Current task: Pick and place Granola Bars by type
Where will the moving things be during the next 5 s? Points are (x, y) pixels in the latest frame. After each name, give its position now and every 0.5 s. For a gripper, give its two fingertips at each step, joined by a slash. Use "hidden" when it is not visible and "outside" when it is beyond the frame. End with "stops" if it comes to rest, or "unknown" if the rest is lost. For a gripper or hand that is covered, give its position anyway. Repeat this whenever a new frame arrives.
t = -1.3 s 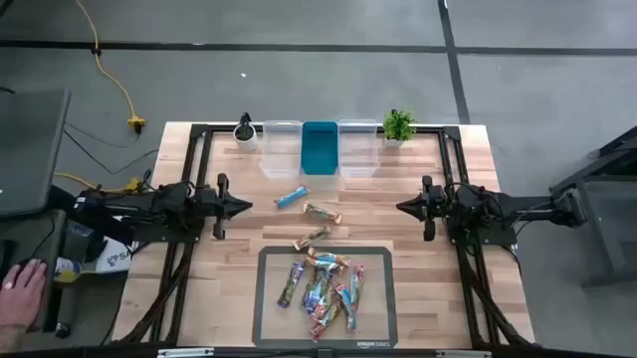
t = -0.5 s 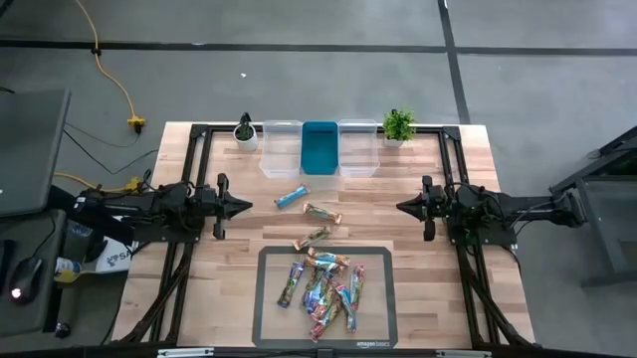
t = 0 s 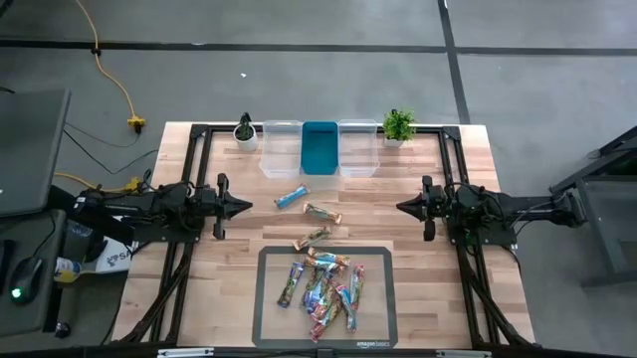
right gripper: (396, 207)/(396, 205) (396, 207)/(396, 205) (396, 207)/(396, 205) (396, 207)/(396, 205) (397, 204)/(397, 202) (405, 198)/(405, 196) (403, 190)/(403, 187) (370, 228)/(368, 226) (333, 284)/(330, 281) (331, 296)/(327, 292) (329, 308)/(323, 302)

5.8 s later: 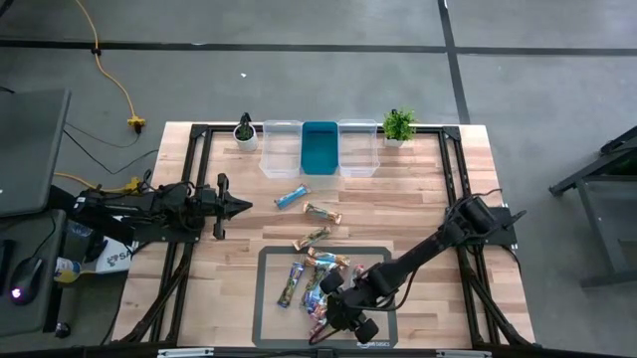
red granola bar: (324, 321) (324, 321) (324, 321) (324, 321) (324, 321) (324, 321) (323, 321) (308, 318) (297, 220) (315, 132) (330, 116)
right gripper: (332, 321)/(322, 313) (331, 323)/(320, 315) (331, 323)/(320, 315) (331, 324)/(321, 317) (329, 324)/(322, 318) (327, 323)/(322, 318) (326, 322)/(322, 317) (308, 321)/(305, 316) (299, 225)/(300, 220) (316, 139)/(320, 136) (329, 123)/(334, 120)

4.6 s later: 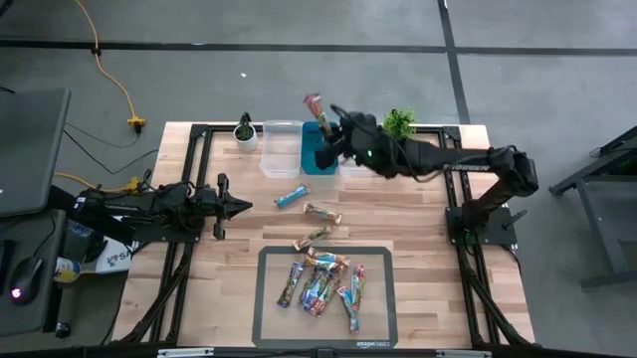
red granola bar: (320, 114) (332, 116) (344, 117) (351, 118) hidden (355, 144) (356, 146) (354, 149) (350, 150) stops
right gripper: (320, 122)/(325, 119) (332, 123)/(337, 120) (343, 123)/(348, 122) (350, 127)/(355, 126) (352, 135)/(357, 135) (352, 143)/(358, 143) (353, 146)/(359, 146) (352, 149)/(358, 148) (347, 150)/(356, 148) (344, 148)/(358, 145) (355, 126)/(369, 124)

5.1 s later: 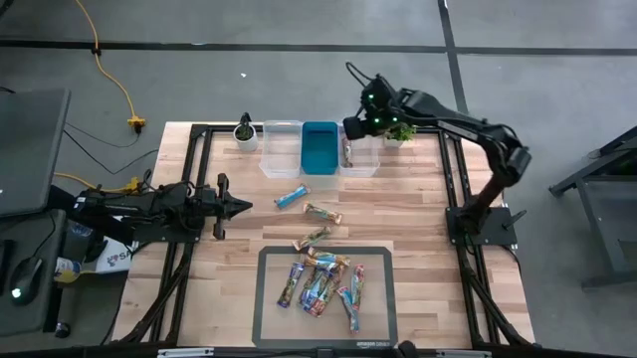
right gripper: (357, 121)/(372, 118) (359, 159)/(373, 156) (371, 217)/(385, 210) (375, 263)/(388, 255) (353, 284)/(366, 280) (350, 288)/(364, 287) (348, 283)/(363, 283) (349, 285)/(363, 285) stops

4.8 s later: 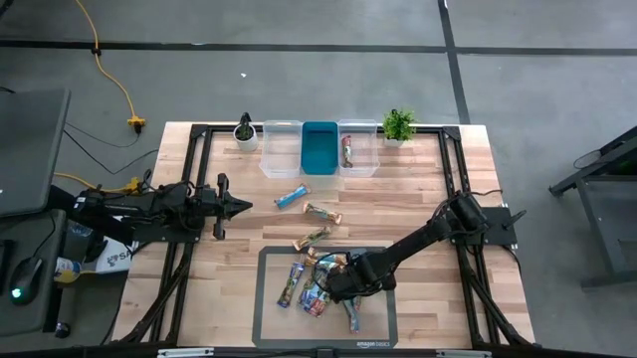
red and blue granola bar: (356, 286) (355, 285) (353, 284) (343, 272) (324, 254) (313, 225) (327, 166) (341, 107) (360, 89) hidden (359, 131)
right gripper: (353, 285)/(359, 286) (352, 284)/(358, 285) (350, 283)/(356, 284) (340, 273)/(346, 272) (321, 258)/(326, 255) (308, 231)/(313, 226) (322, 171)/(328, 166) (336, 110)/(343, 105) (356, 94)/(363, 92) (362, 112)/(368, 111) (356, 132)/(362, 131)

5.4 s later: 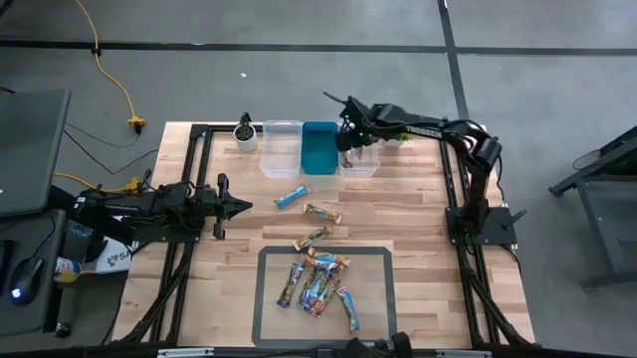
red and blue granola bar: (359, 140) (360, 144) (360, 148) (359, 149) stops
right gripper: (356, 140)/(362, 139) (357, 143)/(363, 142) (357, 147)/(363, 146) (354, 148)/(363, 146) (352, 150)/(363, 146) (351, 144)/(364, 140) (352, 135)/(366, 131) (354, 125)/(368, 121) (343, 118)/(354, 111) (337, 133)/(341, 124) (333, 172)/(335, 162)

